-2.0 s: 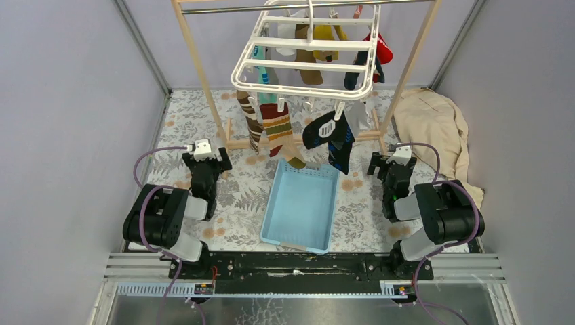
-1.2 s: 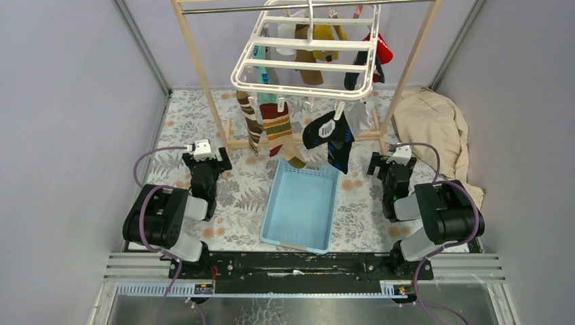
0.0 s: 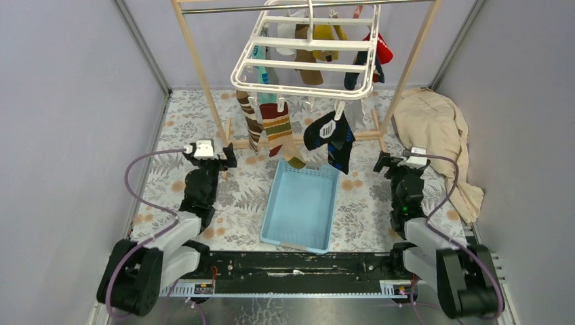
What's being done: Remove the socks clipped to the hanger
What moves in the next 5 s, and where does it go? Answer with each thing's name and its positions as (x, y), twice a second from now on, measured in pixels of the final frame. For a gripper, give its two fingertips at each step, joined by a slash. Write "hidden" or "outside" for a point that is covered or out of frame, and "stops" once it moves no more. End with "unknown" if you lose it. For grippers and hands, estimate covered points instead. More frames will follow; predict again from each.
black and blue sock: (332, 138) (332, 138) (332, 138) (331, 137) (330, 138) (325, 136) (323, 139) (326, 140) (324, 136) (319, 129) (314, 121)
multicolour striped sock: (280, 134) (280, 134) (280, 134) (280, 134) (280, 134) (279, 134) (278, 133) (277, 132) (277, 131) (275, 126) (271, 117)
robot's left gripper: (206, 142)/(231, 141) (230, 132)/(254, 137) (240, 147)/(260, 149) (254, 167)/(270, 165) (255, 173)/(272, 167) (249, 177)/(267, 171) (244, 181)/(263, 174) (239, 173)/(259, 165) (243, 155)/(263, 147) (246, 143)/(265, 135) (246, 135)/(265, 128)
robot's right gripper: (383, 151)/(409, 155) (372, 129)/(397, 134) (352, 168)/(372, 173) (341, 178)/(360, 179) (338, 172)/(354, 172) (328, 166)/(342, 164) (329, 172)/(337, 171) (337, 175)/(338, 175) (350, 187)/(352, 187) (356, 191)/(358, 191) (357, 192)/(360, 192)

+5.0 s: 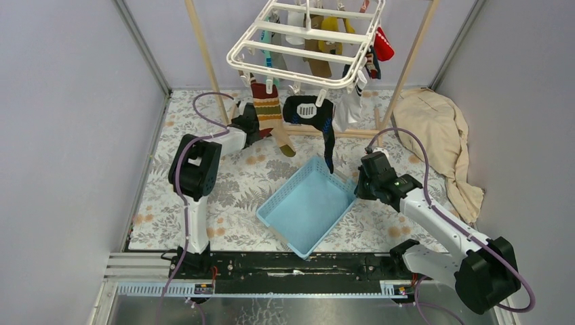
robot's left gripper: (246, 135)/(265, 128) (245, 140)/(265, 131) (243, 153)/(264, 144) (239, 169)/(259, 159) (245, 175)/(266, 167) (246, 176)/(267, 168) (248, 170)/(269, 164) (256, 160)/(275, 157) (264, 157)/(282, 155) (264, 159)/(283, 157) (269, 160)/(287, 159)
robot's right gripper: (357, 192)/(359, 192) (354, 197)/(360, 199) (346, 182)/(363, 184) (336, 178)/(352, 176) (332, 178)/(343, 176) (343, 186)/(346, 186) (338, 187)/(360, 188) (340, 166)/(364, 166) (334, 152)/(352, 149) (326, 150)/(340, 146) (326, 147)/(326, 147)

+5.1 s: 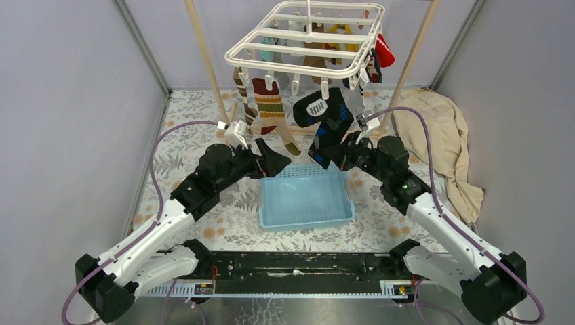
black and blue sock: (325, 121) (321, 135) (318, 139) (315, 142) (314, 145) (312, 143) (309, 139) (297, 136) (297, 137) (303, 142) (308, 142)
multicolour striped sock: (272, 114) (267, 116) (270, 115) (268, 116) (272, 115) (270, 115) (268, 112) (264, 109) stops
robot's left gripper: (273, 161)/(291, 160) (284, 164)/(300, 167) (288, 172)/(301, 177) (295, 172)/(302, 176) (300, 177)/(301, 179) (303, 179)/(303, 179) (299, 169)/(299, 169) (279, 155)/(279, 155) (282, 158)/(282, 158) (294, 168)/(294, 168) (296, 168)/(296, 168)
robot's right gripper: (325, 149)/(325, 149) (316, 165)/(316, 165) (311, 170)/(311, 170) (309, 175)/(309, 175) (308, 176)/(308, 176) (307, 179)/(308, 178) (315, 178)/(322, 171) (323, 172)/(335, 158) (321, 152)/(332, 139) (323, 148)/(334, 136) (327, 158)/(338, 147)

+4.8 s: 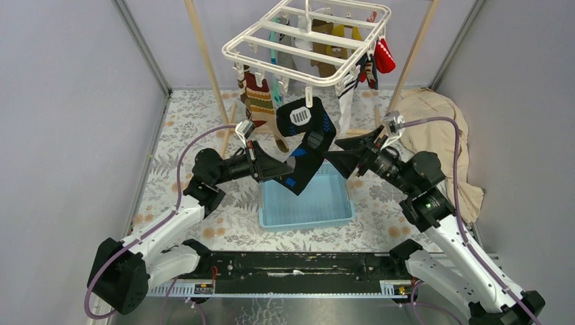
black and blue sock: (306, 142) (310, 142) (314, 144) (317, 144) (317, 142) (317, 141) (317, 141) (317, 141) (317, 141) (318, 141) (326, 178)
multicolour striped sock: (262, 109) (267, 111) (273, 115) stops
robot's left gripper: (295, 169)/(295, 169) (297, 168)/(297, 168) (304, 172)/(304, 172) (318, 179)/(318, 179) (319, 179)/(319, 179) (319, 181)/(319, 181) (320, 182)/(320, 182) stops
robot's right gripper: (325, 152)/(336, 140) (326, 164)/(337, 155) (324, 165)/(336, 157) (327, 171)/(340, 163) (333, 155)/(350, 146) (329, 128)/(348, 118) (322, 110)/(340, 100) (322, 98)/(338, 91) (321, 95)/(334, 89) (323, 92)/(330, 89) (327, 88)/(327, 88)

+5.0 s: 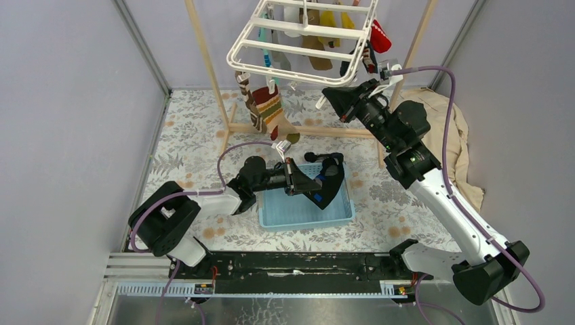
black and blue sock: (326, 180) (318, 181) (313, 181) (312, 179) (311, 182) (310, 190) (309, 198) (305, 202) stops
robot's left gripper: (321, 185)/(321, 185) (316, 182)/(316, 182) (312, 184)/(312, 184) (316, 173)/(316, 173) (318, 177)/(318, 177) (321, 180)/(321, 180) (311, 189)/(312, 188) (286, 197)/(305, 195) (271, 180)/(293, 179) (268, 177)/(290, 176) (261, 180)/(283, 179)
robot's right gripper: (327, 88)/(327, 88) (328, 89)/(328, 89) (316, 101)/(338, 93) (330, 123)/(352, 115) (340, 137)/(364, 130) (343, 146)/(367, 140) (346, 161)/(369, 155) (347, 171)/(370, 166) (348, 179)/(370, 175) (344, 181)/(366, 178) (336, 178)/(357, 175)

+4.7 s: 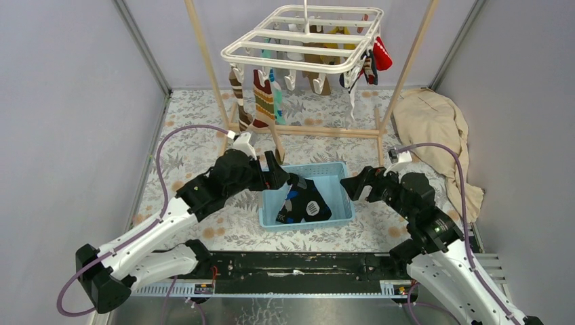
multicolour striped sock: (267, 110) (269, 112) (271, 115) (272, 115) (274, 115) (275, 115) (278, 116) (285, 117) (294, 117) (308, 116) (321, 114)
robot's left gripper: (267, 176)/(289, 176) (259, 181)/(281, 179) (258, 184)/(279, 183) (258, 185)/(279, 184) (254, 186)/(275, 185) (254, 187)/(275, 185) (257, 180)/(279, 178) (266, 145)/(288, 146) (259, 116)/(284, 117) (233, 117)/(260, 114) (222, 131)/(250, 126)
robot's right gripper: (341, 180)/(363, 177) (335, 173)/(356, 170) (330, 144)/(351, 142) (301, 145)/(315, 137) (287, 139)/(298, 133) (284, 135)/(285, 135) (292, 142)/(293, 141) (304, 147)/(304, 147) (315, 150)/(316, 149) (320, 150)/(321, 150) (343, 137)/(343, 137)

